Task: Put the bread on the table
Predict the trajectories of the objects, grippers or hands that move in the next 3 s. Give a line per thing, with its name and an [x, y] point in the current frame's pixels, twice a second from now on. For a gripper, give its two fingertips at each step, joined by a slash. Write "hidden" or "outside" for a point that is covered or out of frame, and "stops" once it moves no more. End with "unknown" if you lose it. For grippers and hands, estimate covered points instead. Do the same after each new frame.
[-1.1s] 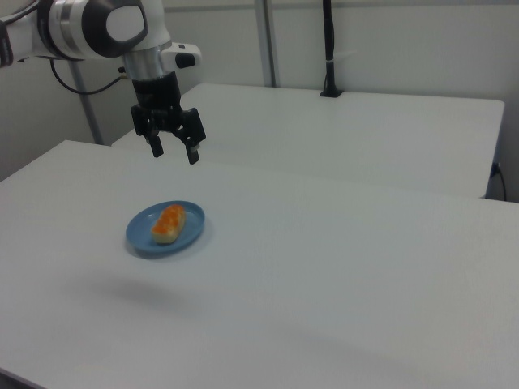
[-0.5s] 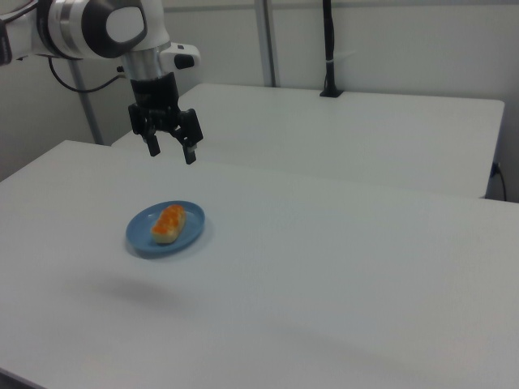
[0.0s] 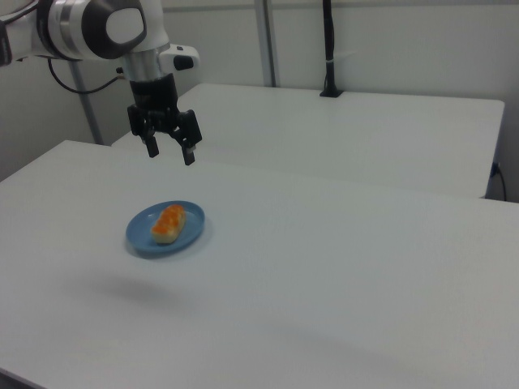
bread roll: [169, 224] [169, 224] [169, 224] [170, 222] [178, 219] [230, 228] [266, 234]
black robot gripper: [153, 156]/[189, 165] [151, 180]/[186, 185] [149, 203]/[182, 206] [154, 214]/[179, 216] [169, 214]/[182, 217] [220, 222]/[235, 226] [255, 228]/[272, 233]

